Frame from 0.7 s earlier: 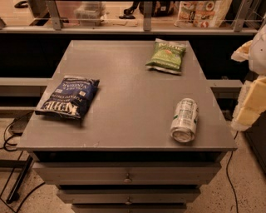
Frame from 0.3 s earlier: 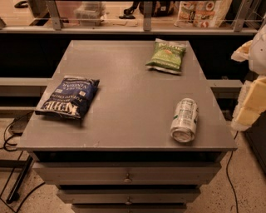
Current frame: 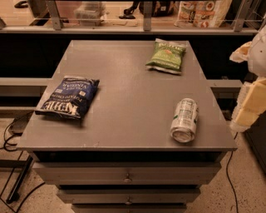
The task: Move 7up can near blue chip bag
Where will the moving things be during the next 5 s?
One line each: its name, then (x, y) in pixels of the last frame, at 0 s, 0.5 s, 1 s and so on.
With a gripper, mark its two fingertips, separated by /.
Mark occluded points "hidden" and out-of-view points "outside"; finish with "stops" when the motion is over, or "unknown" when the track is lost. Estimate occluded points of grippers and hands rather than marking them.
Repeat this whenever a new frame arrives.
silver 7up can: (185, 120) (185, 120) (185, 120) (185, 120) (185, 120) (180, 112) (176, 104) (173, 99) (168, 99) (151, 99) (113, 97)
robot gripper: (237, 128)/(231, 58) (216, 136)/(214, 71) (197, 140)/(199, 81) (184, 142)/(189, 90) (181, 142)/(186, 100) (178, 134)/(181, 94) (176, 126)/(175, 89) (174, 120)/(171, 85) (169, 120)/(166, 85) (152, 119)/(150, 84) (115, 117)/(113, 82)

